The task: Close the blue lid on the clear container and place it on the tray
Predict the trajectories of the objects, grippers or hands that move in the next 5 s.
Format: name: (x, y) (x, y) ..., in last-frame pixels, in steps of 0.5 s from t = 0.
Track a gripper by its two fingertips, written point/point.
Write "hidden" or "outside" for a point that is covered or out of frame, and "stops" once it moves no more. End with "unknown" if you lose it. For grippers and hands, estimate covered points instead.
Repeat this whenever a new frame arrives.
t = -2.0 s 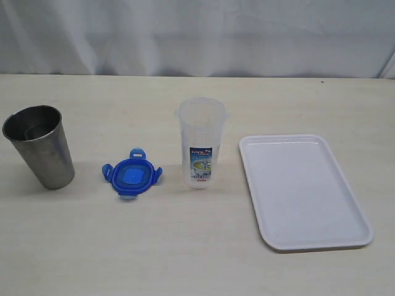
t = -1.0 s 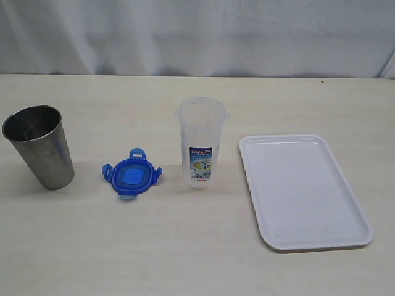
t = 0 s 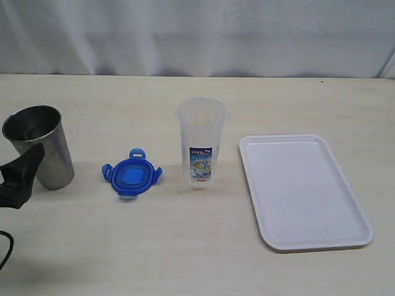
stainless steel cup: (42, 146) (42, 146) (42, 146) (42, 146) (42, 146) (41, 146) (41, 146) (40, 145) (40, 139) (44, 103) (87, 74)
robot's left gripper: outside/(41, 147) (14, 143)/(67, 158) (19, 141)/(70, 152) (25, 135)/(74, 145) (26, 138)/(75, 148) (26, 138)/(75, 148) (33, 140)/(70, 147) (33, 140)/(70, 146) (36, 137)/(72, 143) (35, 95)/(72, 102) (67, 68)/(100, 76)

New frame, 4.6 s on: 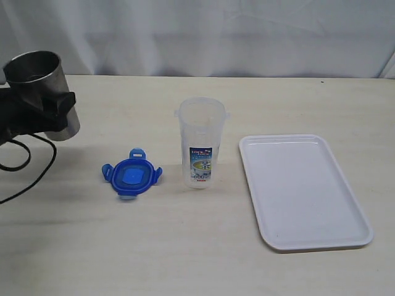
stainless steel cup: (44, 94) (98, 69) (147, 52) (164, 66) (173, 61) (176, 62) (179, 62) (181, 63) stops
robot's left gripper: (40, 89)/(75, 96) (80, 61)/(113, 71) (147, 43)/(180, 59) (158, 59)/(189, 76) (171, 52)/(196, 83) (173, 50)/(194, 86) (175, 49)/(193, 88) (176, 47)/(192, 88) (178, 43)/(191, 86) stops

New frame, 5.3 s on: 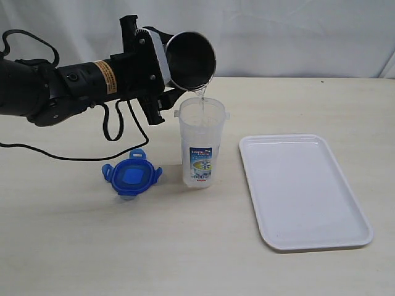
stainless steel cup: (184, 62) (184, 62) (182, 65) (182, 66) (183, 64) (178, 61) (151, 52) (124, 46) (128, 69) stops
robot's left gripper: (178, 40)/(189, 84) (179, 40)/(188, 84) (179, 40)/(188, 84) (170, 51)/(184, 92) (180, 41)/(186, 85) (174, 39)/(187, 81) (145, 48)/(175, 69) (115, 36)/(146, 43) (122, 65)/(149, 70) (122, 65)/(149, 70) (123, 65)/(153, 74)

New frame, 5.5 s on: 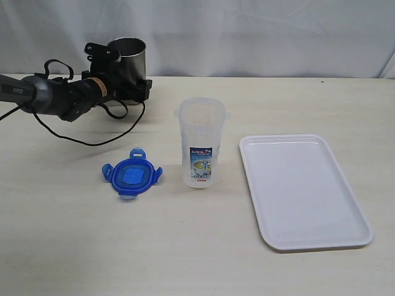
blue lid: (132, 175) (132, 175) (132, 175) (132, 175) (132, 175) (132, 175) (132, 175) (132, 175) (133, 176) (134, 168) (148, 119)
robot's left gripper: (123, 74)/(152, 83) (111, 85)/(141, 93) (98, 82)/(132, 90) (22, 64)/(70, 74) (73, 147)/(100, 147) (95, 164)/(118, 164) (99, 165)/(120, 166) (105, 171)/(118, 172) (106, 171)/(119, 171) (112, 164)/(113, 164) (110, 120)/(111, 121)

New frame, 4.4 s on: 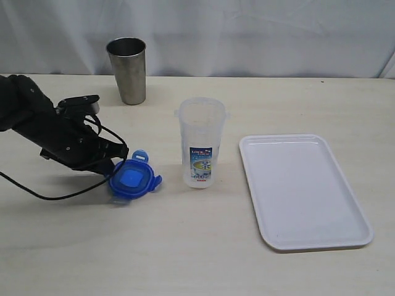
blue lid: (131, 178) (145, 129) (159, 80) (165, 43) (165, 13) (157, 33) (178, 55) (189, 66) (194, 67) (205, 70) (202, 72)
robot's left gripper: (112, 168)/(114, 168) (109, 132)/(110, 132) (140, 77)/(141, 78) (186, 43)/(187, 45) outside outside (195, 29)/(196, 32) (188, 48)/(188, 50) (191, 46)/(191, 49) (204, 51)/(204, 54) (197, 59)/(198, 62)

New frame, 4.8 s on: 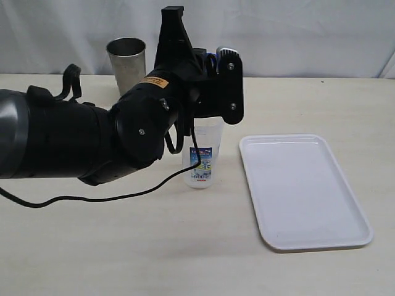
blue lid: (203, 71) (199, 72) (219, 72) (219, 69) (221, 83) (214, 95) (210, 97) (207, 101) (208, 102) (206, 103) (203, 103)
robot's left gripper: (202, 52)/(202, 55) (196, 59)/(196, 61) (214, 52)/(214, 55) (210, 51)/(210, 53) (207, 71)/(207, 73) (209, 91)/(209, 93) (206, 101)/(206, 103) (205, 114)/(205, 116) (212, 123)/(212, 126) (204, 118)/(204, 120) (201, 119)/(201, 121)

